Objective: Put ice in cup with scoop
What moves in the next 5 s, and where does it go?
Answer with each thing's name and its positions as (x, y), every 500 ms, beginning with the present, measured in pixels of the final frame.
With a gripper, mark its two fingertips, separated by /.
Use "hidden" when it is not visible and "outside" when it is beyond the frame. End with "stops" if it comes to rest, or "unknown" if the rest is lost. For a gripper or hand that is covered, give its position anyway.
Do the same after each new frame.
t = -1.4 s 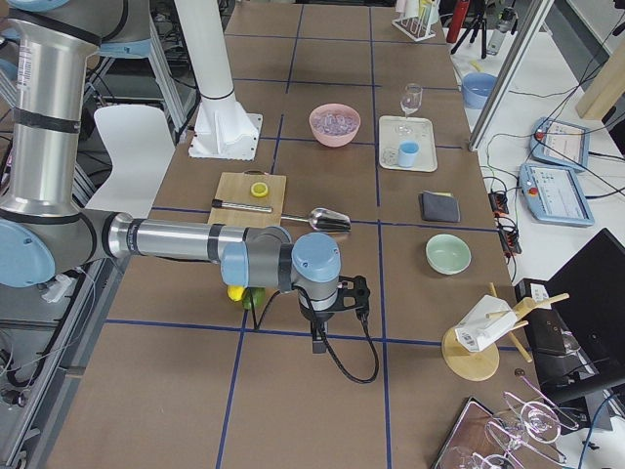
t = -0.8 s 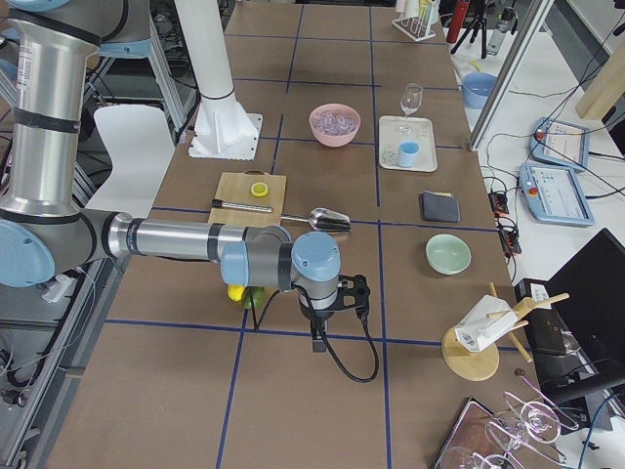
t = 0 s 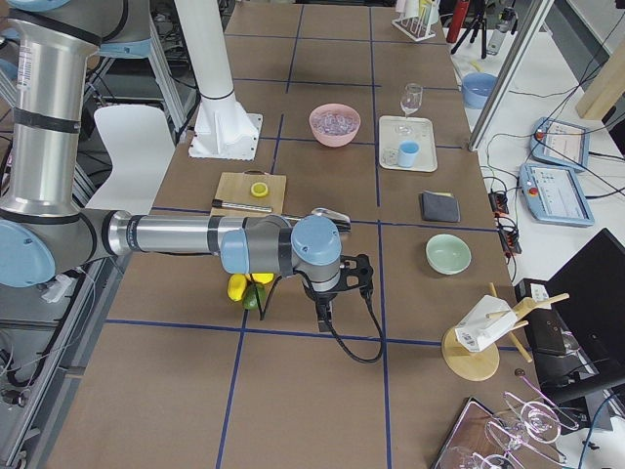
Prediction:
robot's left gripper: outside outside outside (378, 4)/(363, 12) (371, 35)/(353, 39) (359, 70)/(339, 70) (349, 99)/(329, 99) (345, 114)/(325, 114) stops
robot's right gripper: (323, 288)/(326, 323) (326, 285)/(330, 319) (328, 281)/(332, 316) (329, 280)/(333, 315) (329, 279)/(334, 314) (331, 275)/(336, 309) (334, 265)/(341, 297) (339, 246)/(345, 276) (338, 215)/(341, 244) (325, 189)/(324, 214) (308, 189)/(306, 212)

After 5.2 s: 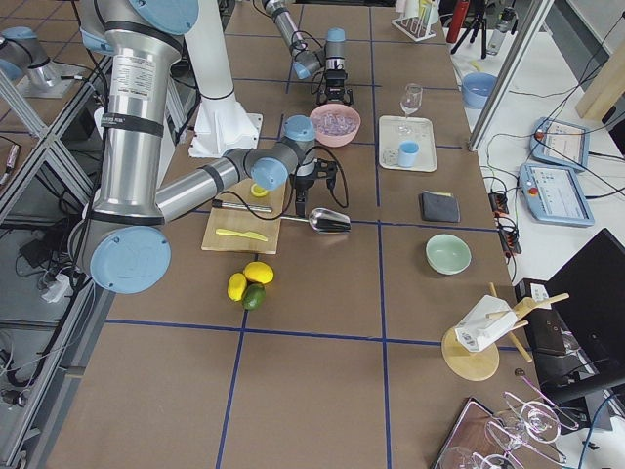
metal ice scoop: (324, 220) (324, 220) (324, 220) (324, 220) (324, 220) (325, 218) (328, 211) (336, 186) (343, 160) (336, 143) (329, 127)
robot's right gripper: (304, 195)/(302, 216) (298, 203)/(296, 223) (291, 208)/(290, 223) (290, 213)/(289, 221) (289, 216)/(288, 224) (288, 218)/(287, 222) (292, 210)/(292, 215) (309, 200)/(311, 205) (316, 172)/(320, 175) (313, 136)/(318, 138) (306, 124)/(310, 126)

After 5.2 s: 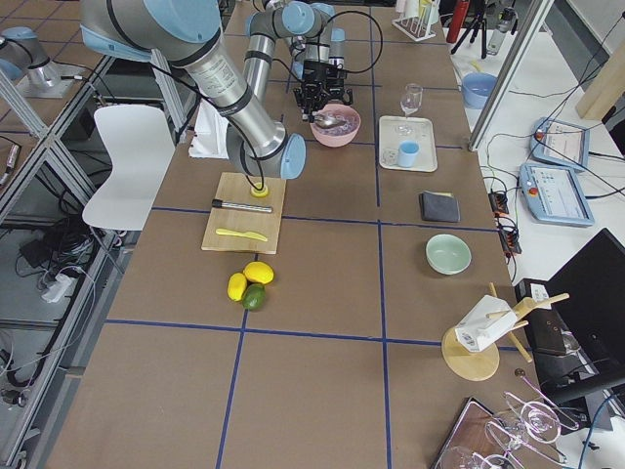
metal ice scoop: (326, 120) (323, 119) (322, 119) (323, 121) (325, 123) (329, 125) (332, 126) (336, 127) (341, 120) (346, 111) (361, 116)
robot's right gripper: (305, 122)/(310, 123) (304, 116)/(309, 117) (306, 114)/(311, 115) (304, 119)/(309, 120) (307, 125)/(312, 126) (312, 133)/(317, 134) (314, 138)/(319, 139) (316, 143)/(321, 144) (319, 142)/(324, 143) (324, 132)/(328, 133) (334, 120)/(338, 123)

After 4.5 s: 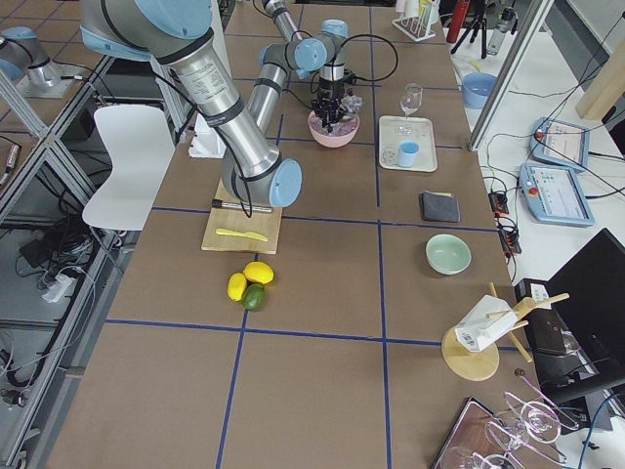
metal ice scoop: (347, 110) (362, 116) (376, 122) (391, 128) (394, 133) (397, 137) stops
robot's right gripper: (324, 131)/(329, 132) (335, 120)/(338, 123) (342, 126)/(344, 129) (356, 135)/(358, 139) (364, 147)/(367, 149) (366, 144)/(370, 146) (370, 137)/(375, 139) stops

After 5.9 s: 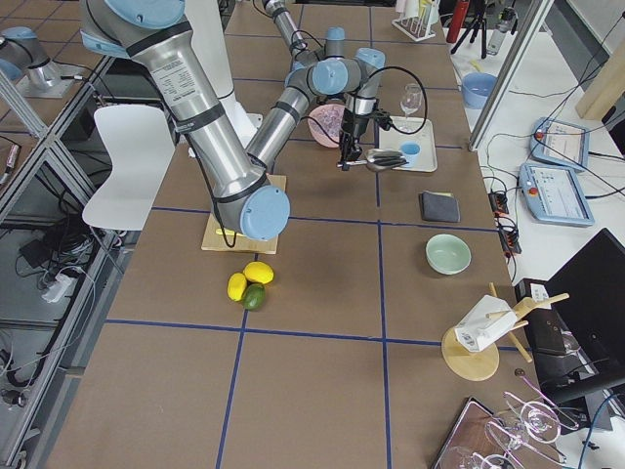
metal ice scoop: (380, 160) (364, 178) (348, 196) (331, 215) (327, 218) (326, 219) (326, 219) (325, 220) (325, 220) hidden hidden
robot's left gripper: (345, 115)/(325, 115) (345, 115)/(325, 115) (345, 115)/(325, 115) (345, 115)/(325, 115) (345, 115)/(325, 115) (345, 115)/(325, 115) (345, 115)/(325, 115) (345, 115)/(325, 115) (348, 113)/(327, 114) (354, 107)/(334, 109) (368, 92)/(348, 95)
robot's right gripper: (342, 167)/(344, 170) (318, 179)/(319, 183) (303, 199)/(303, 204) (294, 210)/(293, 215) (289, 216)/(288, 220) (287, 217)/(287, 221) (288, 218)/(287, 222) (295, 205)/(294, 220) (328, 197)/(327, 217) (352, 222)/(358, 245) (345, 263)/(356, 291)

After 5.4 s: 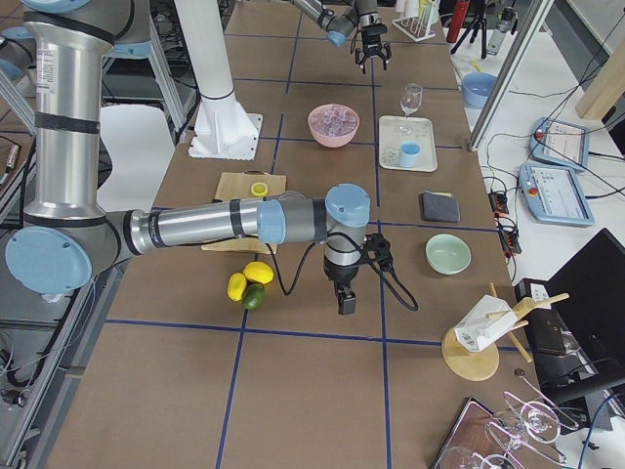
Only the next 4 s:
robot's left gripper: (384, 70)/(365, 74) (400, 36)/(385, 43) outside/(388, 5) outside outside/(364, 0) outside stops
robot's right gripper: (333, 281)/(342, 312) (323, 289)/(330, 322) (319, 293)/(324, 327) (317, 294)/(322, 328) (318, 299)/(321, 333) (326, 298)/(329, 334) stops

